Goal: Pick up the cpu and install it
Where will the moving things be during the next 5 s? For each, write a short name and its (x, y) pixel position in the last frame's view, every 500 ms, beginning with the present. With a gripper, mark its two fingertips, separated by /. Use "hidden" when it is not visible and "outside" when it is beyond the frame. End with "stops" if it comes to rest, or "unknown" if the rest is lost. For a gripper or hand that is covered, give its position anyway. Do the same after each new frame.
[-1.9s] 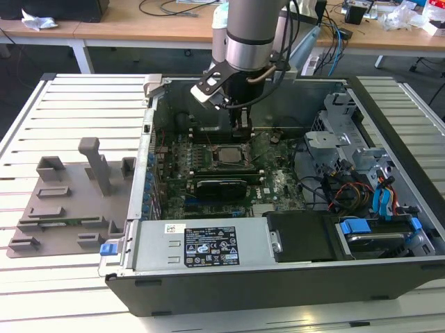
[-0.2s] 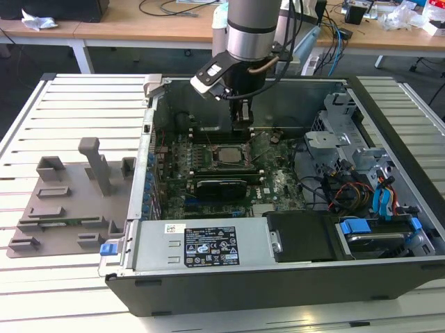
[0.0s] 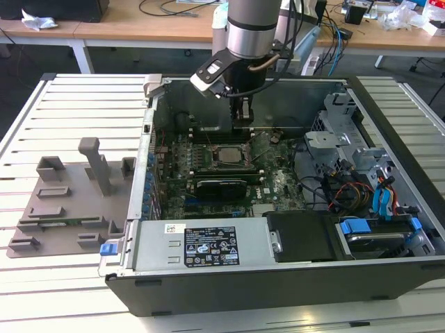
gripper: (236, 135)/(236, 135) (236, 132)/(236, 132) (236, 129)/(236, 129) (237, 126)/(237, 126) (237, 121)/(237, 121) (238, 118)/(238, 118) (238, 118)/(238, 118) (238, 118)/(238, 118) (242, 118)/(242, 118) (251, 118)/(251, 117) (257, 118)/(257, 118)

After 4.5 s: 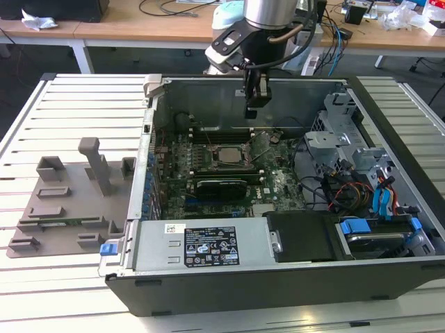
gripper: (251, 118)/(251, 117) (257, 118)/(257, 118) (263, 118)/(263, 118) (266, 121)/(265, 121) (267, 125)/(267, 124) (273, 126)/(273, 126) (278, 128)/(278, 128) (279, 133)/(279, 133) (277, 139)/(277, 139) (273, 142)/(273, 142) (268, 142)/(268, 142)

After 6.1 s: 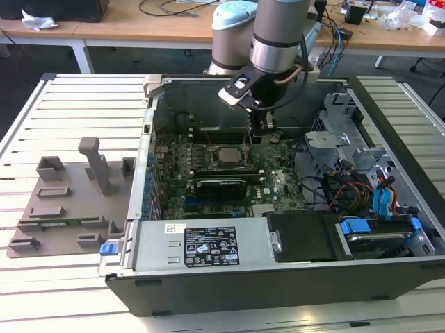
metal CPU socket retention plate: (245, 144) (239, 149) (233, 154) stops
gripper: (253, 142)/(253, 142) (248, 143)/(247, 142) (241, 143)/(241, 143) (236, 143)/(236, 143) (231, 145)/(231, 145) (227, 149)/(227, 149) (223, 152)/(223, 152) (221, 155)/(221, 155) (222, 155)/(222, 154) (224, 154)/(224, 154) (225, 154)/(225, 154)

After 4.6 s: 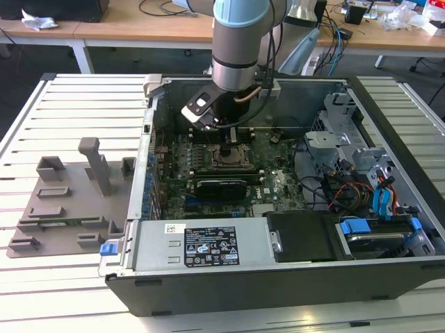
gripper: (224, 154)/(224, 154) (226, 154)/(226, 154) (227, 154)/(227, 153) (227, 152)/(227, 152) (227, 151)/(227, 150) (228, 148)/(228, 148) (228, 145)/(228, 145) (228, 142)/(228, 141) (229, 137)/(229, 137) stops

